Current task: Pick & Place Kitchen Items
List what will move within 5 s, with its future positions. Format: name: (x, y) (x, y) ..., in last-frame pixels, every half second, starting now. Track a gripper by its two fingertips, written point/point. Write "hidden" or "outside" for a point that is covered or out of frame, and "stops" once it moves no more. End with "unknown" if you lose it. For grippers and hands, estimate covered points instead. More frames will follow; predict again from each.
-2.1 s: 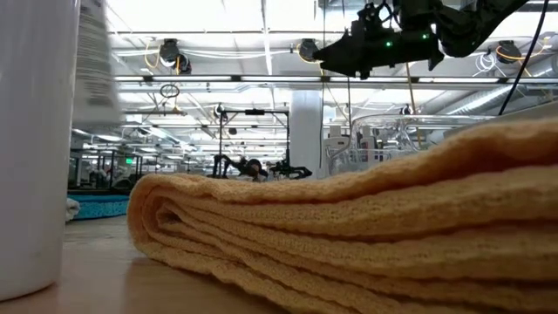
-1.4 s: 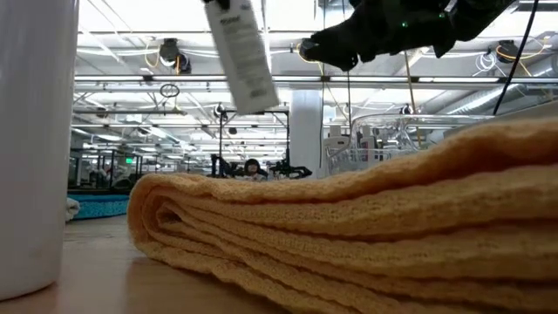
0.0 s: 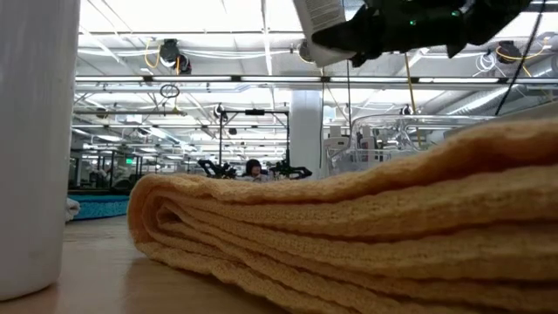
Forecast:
white cleaner bottle: (320, 10) (350, 6) (342, 11) (323, 20) (317, 37) (311, 54) (304, 71) (304, 76) (304, 81) (318, 81) (340, 78)
robot's left gripper: outside (217, 44)/(223, 20) (216, 85)/(225, 61) (295, 55)/(299, 29) (313, 55)/(321, 28) (318, 53)/(323, 42) (316, 83)/(319, 78) (318, 89)/(321, 84) (316, 96)/(319, 91) (314, 98)/(318, 93) (310, 100)/(323, 90)
robot's right gripper: (316, 36)/(315, 40) (340, 32)/(340, 36) (332, 38)/(331, 43) (312, 49)/(312, 54) (302, 56)/(302, 60) (298, 60)/(299, 67) (340, 38)/(339, 51) (323, 10)/(323, 27) (298, 26)/(300, 40) (300, 28)/(300, 34) (330, 10)/(329, 15)

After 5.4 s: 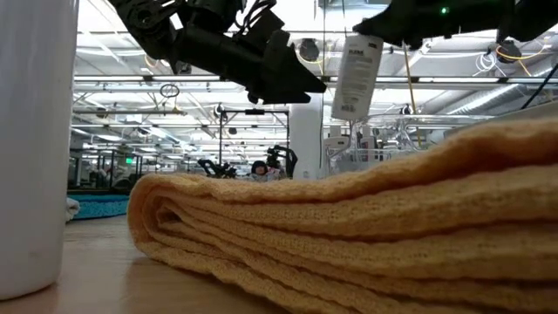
white cleaner bottle: (357, 75) (362, 115) (371, 136) (370, 153) (370, 160) stops
robot's left gripper: (310, 97)/(324, 86) (310, 96)/(325, 84) (309, 100)/(323, 89) (309, 99)/(323, 89) (309, 100)/(323, 89) (309, 100)/(323, 89) (309, 101)/(323, 90) (252, 34)/(251, 8) (175, 75)/(143, 31) (62, 148)/outside (81, 149)/outside
robot's right gripper: (357, 32)/(360, 34) (350, 73)/(353, 73) (360, 95)/(365, 96) (359, 114)/(363, 114) (358, 124)/(363, 124) (358, 127)/(364, 127) (354, 107)/(367, 109) (358, 92)/(373, 95) (357, 63)/(370, 71) (355, 58)/(368, 67) (355, 59)/(368, 67)

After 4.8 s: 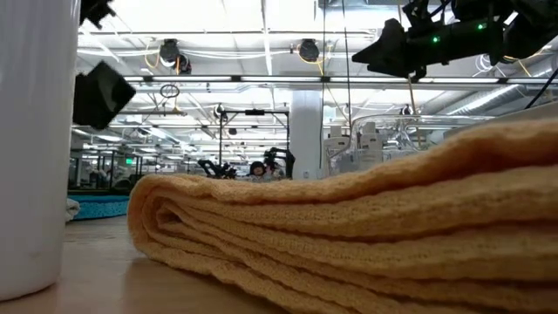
white cleaner bottle with blue label: (17, 131) (19, 131) (36, 132) (45, 132) (81, 133) (83, 133) (83, 133) (83, 133) (83, 133) (79, 134) (70, 135)
robot's left gripper: (101, 112)/outside (62, 196)/outside (126, 156)/outside (131, 152)/outside (133, 146)/(58, 114) (119, 155)/(32, 115) outside outside outside outside outside

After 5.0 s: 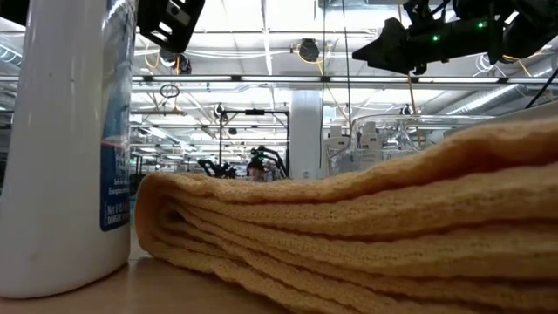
white cleaner bottle with blue label: (70, 135) (95, 117) (196, 54) (245, 42) (249, 51) (256, 43) (271, 36) (287, 31) (277, 32) (268, 33) (262, 42)
robot's left gripper: outside outside outside outside outside outside outside (227, 4)/outside (250, 24)/(248, 4) (271, 33)/(272, 12) (272, 36)/(273, 19)
robot's right gripper: (356, 56)/(368, 63) (356, 56)/(368, 63) (356, 55)/(368, 63) (331, 50)/(335, 64) (278, 74)/(282, 84) (267, 58)/(272, 71) (258, 71)/(260, 76) (290, 57)/(291, 59) (295, 35)/(295, 39) (264, 55)/(264, 59) (256, 53)/(256, 58)

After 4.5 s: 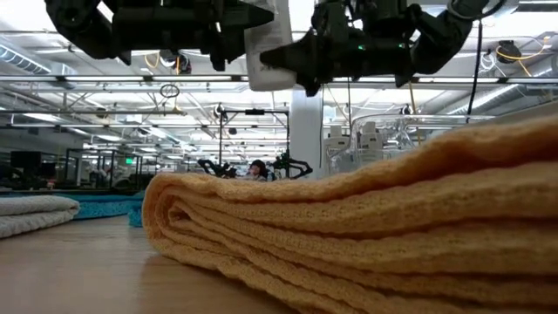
white cleaner bottle with blue label: (268, 33) (262, 42) (256, 51) (267, 65) (285, 79) (286, 74) (285, 75) (297, 78) (328, 87) (346, 112) (342, 142)
robot's left gripper: (271, 33)/(272, 12) (272, 36)/(273, 19) (265, 46)/(266, 40) (280, 77)/(281, 71) (299, 78)/(300, 73) (299, 76)/(300, 70) (299, 77)/(300, 72) (294, 80)/(302, 63) (280, 52)/(285, 25) stops
robot's right gripper: (264, 55)/(264, 59) (256, 53)/(256, 58) (277, 59)/(276, 71) (290, 11)/(287, 28) (286, 20)/(286, 32) (286, 15)/(285, 25) (286, 11)/(285, 21) (289, 18)/(288, 25) (330, 31)/(332, 35) (346, 72)/(350, 74) (338, 108)/(342, 110)

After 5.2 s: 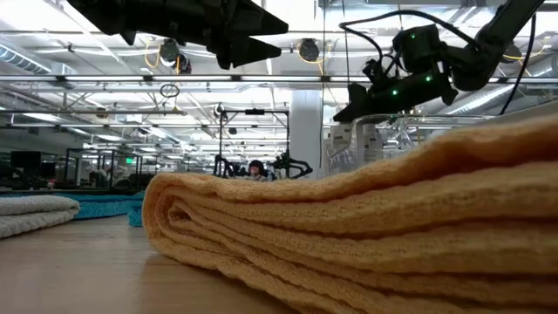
folded blue cloth: (61, 196) (61, 196) (61, 196) (61, 196) (61, 196) (61, 196) (60, 190) (141, 130) (243, 58) (273, 43) (288, 52)
robot's left gripper: (281, 49)/(287, 25) (280, 53)/(286, 28) (279, 55)/(286, 29) (131, 108)/(141, 94) (5, 189)/(37, 188) (5, 215)/(40, 213) (37, 210)/(46, 209) (171, 100)/(173, 96) (262, 50)/(262, 45) (279, 52)/(277, 46) (299, 58)/(297, 51)
robot's right gripper: (338, 118)/(342, 119) (338, 125)/(343, 126) (334, 117)/(343, 120) (335, 75)/(343, 80) (335, 56)/(342, 63) (336, 42)/(343, 48) (339, 27)/(347, 34) (341, 12)/(347, 20) (339, 4)/(336, 12) (329, 37)/(322, 45) (301, 51)/(297, 52)

